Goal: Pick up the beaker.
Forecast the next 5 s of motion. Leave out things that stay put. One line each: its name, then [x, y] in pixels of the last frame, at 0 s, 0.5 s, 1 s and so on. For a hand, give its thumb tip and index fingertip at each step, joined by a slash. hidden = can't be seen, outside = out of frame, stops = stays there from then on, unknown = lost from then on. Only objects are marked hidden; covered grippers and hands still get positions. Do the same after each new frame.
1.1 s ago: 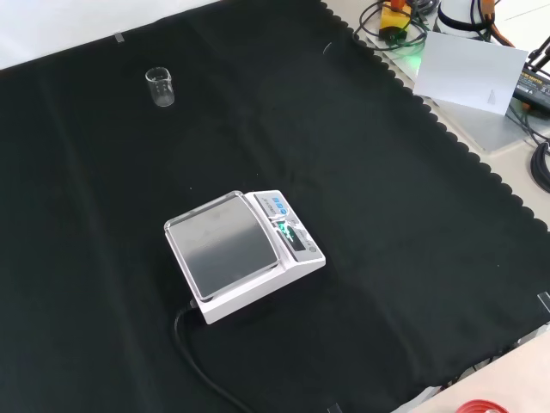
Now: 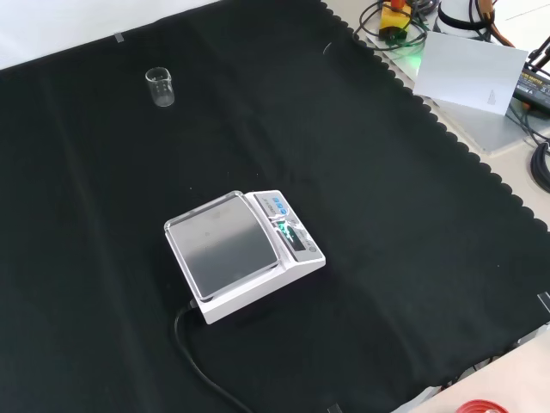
white five-fingered robot hand: outside outside outside outside outside [182, 37]/[139, 17] [170, 59]/[129, 44] [176, 71]/[137, 59] [177, 77]/[138, 66] [176, 82]/[136, 70] [173, 84]/[135, 75]

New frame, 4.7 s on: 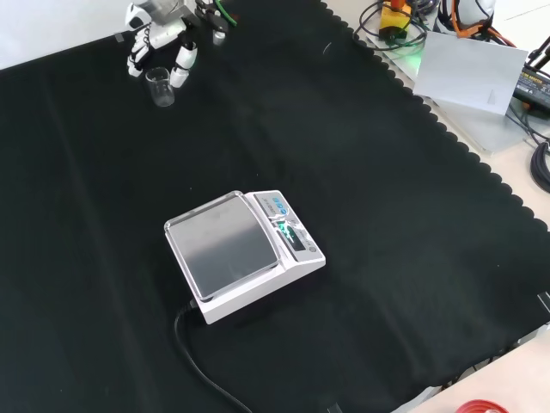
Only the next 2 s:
white five-fingered robot hand: [175, 83]/[135, 72] [172, 85]/[136, 77] [168, 86]/[136, 82] [166, 86]/[140, 83] [165, 85]/[143, 82]

